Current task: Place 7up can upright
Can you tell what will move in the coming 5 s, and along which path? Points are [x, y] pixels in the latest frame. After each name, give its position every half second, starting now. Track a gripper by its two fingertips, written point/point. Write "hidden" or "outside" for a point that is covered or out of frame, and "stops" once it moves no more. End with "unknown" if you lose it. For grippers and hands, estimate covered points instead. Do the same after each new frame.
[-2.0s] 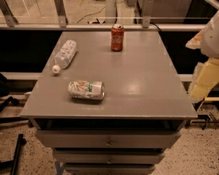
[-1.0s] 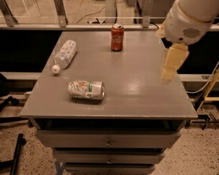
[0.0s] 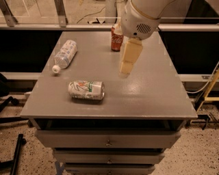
white 7up can: [87, 90] [87, 90] [87, 90] [87, 90] [87, 90] [87, 90] [87, 90] [87, 90] [87, 91] [86, 83] [85, 76]
robot gripper: [123, 77]/[115, 32] [118, 77]/[110, 34] [100, 82]/[95, 39] [82, 89]/[81, 47] [72, 98]/[75, 57] [71, 105]/[76, 64] [72, 111]/[77, 70] [75, 110]/[79, 75] [77, 102]/[78, 84] [75, 93]/[77, 76] [74, 85]/[75, 67]

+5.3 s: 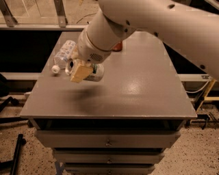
white 7up can: [85, 70] [85, 70] [87, 71] [90, 71] [92, 72] [93, 73] [93, 75] stops
robot gripper: [73, 79]/[74, 62] [73, 79]/[74, 62] [74, 77]/[77, 60] [75, 75]/[82, 58] [78, 73]/[86, 58] [80, 72]/[90, 58] [81, 73]/[91, 61] [83, 73]/[93, 61] stops

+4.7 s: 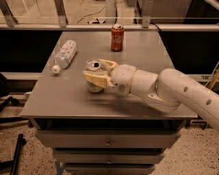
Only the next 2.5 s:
robot gripper: [83, 73]/[94, 61] [84, 72]/[95, 60] [85, 72]/[95, 60] [84, 76]/[98, 59] [83, 85]/[105, 56] [86, 86]/[109, 55]

